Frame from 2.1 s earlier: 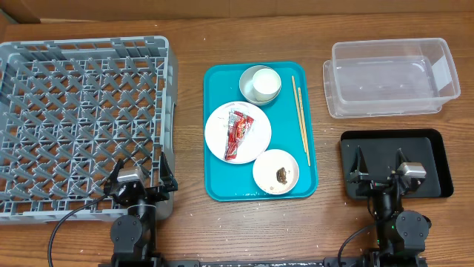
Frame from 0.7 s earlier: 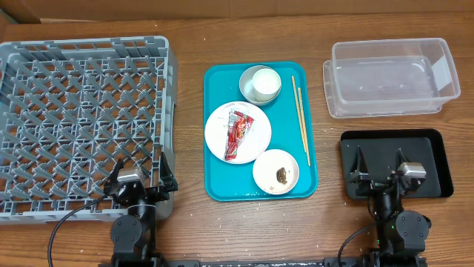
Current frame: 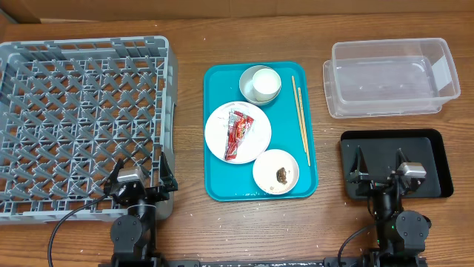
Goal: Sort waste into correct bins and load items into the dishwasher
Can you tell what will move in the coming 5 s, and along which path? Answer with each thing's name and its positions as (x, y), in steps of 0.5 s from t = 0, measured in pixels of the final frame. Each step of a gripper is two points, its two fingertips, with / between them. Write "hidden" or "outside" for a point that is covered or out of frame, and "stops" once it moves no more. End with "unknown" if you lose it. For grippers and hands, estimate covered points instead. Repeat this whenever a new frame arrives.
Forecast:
red sauce wrapper: (237, 134) (237, 134) (237, 134) (237, 134) (237, 134) (237, 134) (237, 134) (237, 134) (237, 134) (235, 127) (234, 119)
robot's left gripper: (122, 160)/(161, 153) (116, 146)/(159, 151) (137, 118)/(180, 126) (136, 75)/(176, 75) (28, 120)/(47, 88) (18, 129)/(40, 96) (14, 132)/(38, 98) stops
robot's right gripper: (357, 147)/(398, 151) (357, 147)/(398, 151) (357, 147)/(398, 151) (357, 147)/(398, 151) (359, 143)/(399, 146) (382, 152)/(433, 133) (338, 72)/(372, 64) (250, 85)/(276, 99) (226, 126)/(254, 133) (228, 129)/(252, 136) (238, 137)/(241, 138)

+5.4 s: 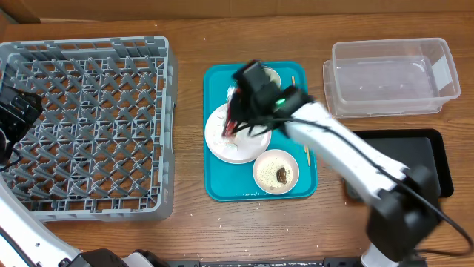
red sauce wrapper: (233, 113) (307, 96) (368, 83) (370, 85) (373, 86) hidden hidden hidden (373, 86) stops
white paper napkin: (237, 131) (237, 131) (237, 131) (237, 131) (237, 131) (250, 107) (267, 77) (304, 57) (401, 76) (403, 80) (403, 80)
robot's right gripper: (240, 111)/(240, 111) (373, 50)/(374, 51) (315, 50)/(341, 71) (229, 120)/(254, 118) (238, 127)/(261, 120) (245, 120)/(267, 112) (254, 119)/(254, 119) (357, 39)/(357, 39) (376, 40)/(405, 66) (242, 98)/(274, 94) (207, 150)/(235, 135)

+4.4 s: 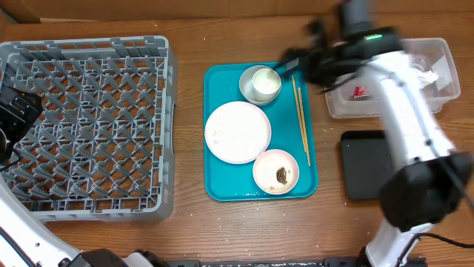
small crumpled white tissue: hidden hidden hidden hidden (376, 41) (360, 73) stops
robot's left gripper: (14, 132)/(38, 98) (14, 132)/(38, 98) (14, 132)/(38, 98) (14, 132)/(38, 98) (14, 132)/(38, 98) (14, 132)/(38, 98) (14, 132)/(38, 98) (14, 132)/(38, 98) (43, 125)/(53, 89) (181, 76)/(209, 66) (227, 76)/(266, 83)
robot's right gripper: (274, 74)/(305, 80) (204, 151)/(233, 134) (228, 135)/(230, 135) (245, 88)/(245, 88) (382, 34)/(382, 34) (360, 35)/(392, 59) (348, 14)/(380, 41) (424, 13)/(450, 49) (433, 13)/(457, 51) stops

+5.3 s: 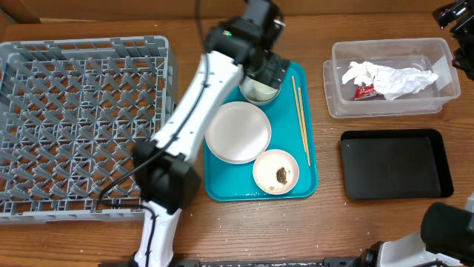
white cup: (266, 83) hidden hidden hidden (158, 53) (106, 64) (97, 71) (101, 77) (102, 78) (95, 87) (92, 93)
robot's left gripper: (247, 62)/(281, 76) (281, 80)/(296, 90) (279, 90)/(284, 93) (273, 65)/(273, 65) (132, 51)/(133, 51) (88, 52)/(88, 51) (74, 72)/(74, 72) (93, 67)/(93, 67) (93, 71)/(92, 71) (83, 92)/(82, 85) (61, 113)/(62, 108)

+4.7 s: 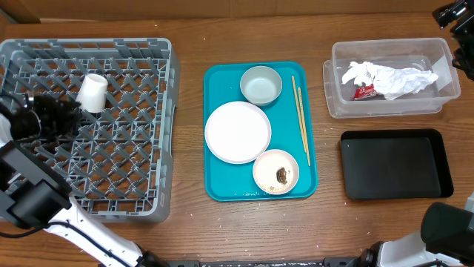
grey bowl: (261, 85) (261, 85) (261, 85) (261, 85) (261, 85) (261, 85) (261, 85) (261, 85) (262, 86) (255, 80) (146, 84)
robot's left gripper: (81, 113)/(81, 103) (60, 96)/(60, 96) (110, 72)/(110, 72) (100, 72)/(100, 72) (92, 79)/(92, 79) (70, 94)/(70, 94) (125, 51)/(145, 43) (258, 71)/(283, 83) (278, 94)/(290, 106) (272, 91)/(272, 91) (168, 25)/(169, 25)

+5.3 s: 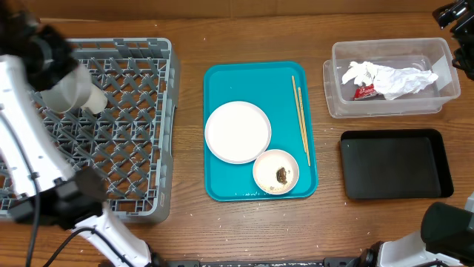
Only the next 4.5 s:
grey bowl: (66, 88) (68, 100) (70, 111) (72, 123) (65, 116) (77, 108) (76, 120) (70, 131) (75, 143) (75, 143)
robot's left gripper: (76, 64)/(76, 64) (67, 83)/(67, 83) (56, 114)/(56, 114) (58, 115)/(58, 115) (52, 110)/(52, 110) (66, 103)/(66, 103) (66, 117)/(65, 115) (38, 136)/(40, 126) (37, 139)/(37, 139) (85, 111)/(85, 111)

